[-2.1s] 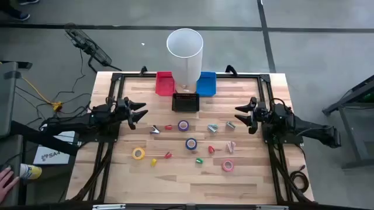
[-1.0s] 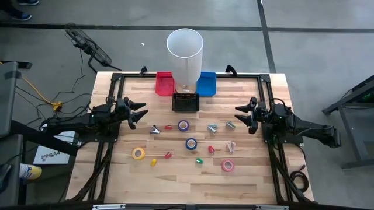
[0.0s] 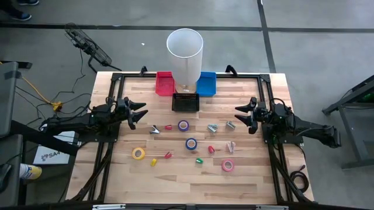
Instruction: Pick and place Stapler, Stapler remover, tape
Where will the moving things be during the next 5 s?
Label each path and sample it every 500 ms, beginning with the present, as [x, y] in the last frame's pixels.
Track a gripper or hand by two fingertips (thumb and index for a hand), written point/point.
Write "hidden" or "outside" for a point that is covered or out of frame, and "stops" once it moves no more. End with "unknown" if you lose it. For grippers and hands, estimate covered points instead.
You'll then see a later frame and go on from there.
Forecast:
robot's right gripper: [234, 116]/[235, 109] [234, 116]/[235, 109] [234, 113]/[236, 105] [235, 109]/[237, 101] [237, 105]/[239, 98] [231, 94]/[235, 90] [225, 103]/[230, 101] [231, 113]/[236, 109] [229, 124]/[235, 116] [230, 129]/[235, 119] [228, 130]/[233, 121]

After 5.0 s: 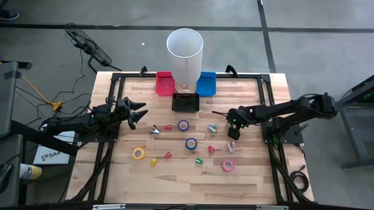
small gray stapler: [230, 125] hidden hidden hidden hidden hidden hidden [205, 90] stops
robot's right gripper: [228, 130]/[233, 121] [226, 129]/[230, 121] [227, 126]/[229, 122] [217, 116]/[219, 114] [208, 92]/[211, 92] [206, 84]/[209, 84] [207, 83]/[211, 83] [204, 82]/[210, 82] [208, 87]/[214, 84] [216, 105]/[220, 100] [215, 124]/[218, 116]

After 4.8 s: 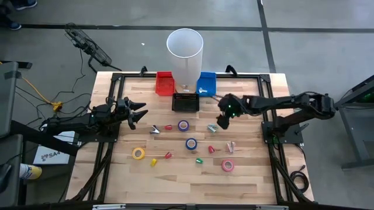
robot's right gripper: [216, 118]/[220, 111] [215, 128]/[217, 119] [214, 131]/[217, 122] [210, 131]/[215, 123] [211, 130]/[217, 123] [207, 132]/[212, 125] [210, 131]/[216, 123] [211, 130]/[217, 122] [213, 130]/[219, 123] [212, 132]/[218, 124] [214, 134]/[220, 126]

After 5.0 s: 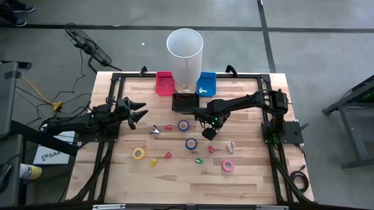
robot's right gripper: [214, 134]/[220, 126] [215, 134]/[219, 127] [216, 132]/[218, 129] [213, 126]/[216, 124] [211, 106]/[214, 105] [213, 91]/[216, 91] [211, 88]/[214, 88] [208, 88]/[210, 88] stops

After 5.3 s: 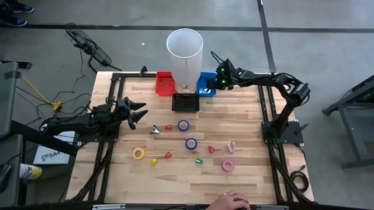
robot's right gripper: [206, 87]/[211, 87] [207, 87]/[212, 87] [211, 90]/[217, 89] [216, 96]/[222, 94] [218, 105]/[225, 103] [220, 116]/[227, 114] [227, 126]/[234, 124] [226, 135]/[236, 133] [227, 144]/[238, 143] stops

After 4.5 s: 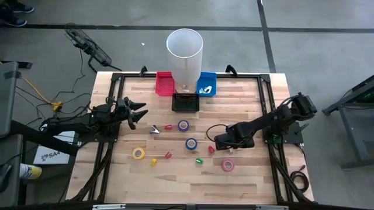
pink staple remover: [231, 146] [231, 147] [230, 148] [222, 134] [211, 114] hidden hidden hidden hidden hidden [203, 80]
hand on the right: outside outside outside outside outside outside [242, 209]/[250, 208] [245, 209]/[253, 207] [246, 208]/[254, 203] [246, 206]/[253, 199] [247, 203]/[255, 196]
robot's right gripper: [226, 147]/[237, 146] [225, 145]/[235, 144] [228, 146]/[232, 145] [215, 138]/[218, 138] [208, 112]/[211, 111] [210, 84]/[213, 84] [209, 84]/[211, 83] [210, 85]/[212, 83] [208, 84]/[210, 83] [209, 83]/[213, 81] [208, 80]/[213, 78]

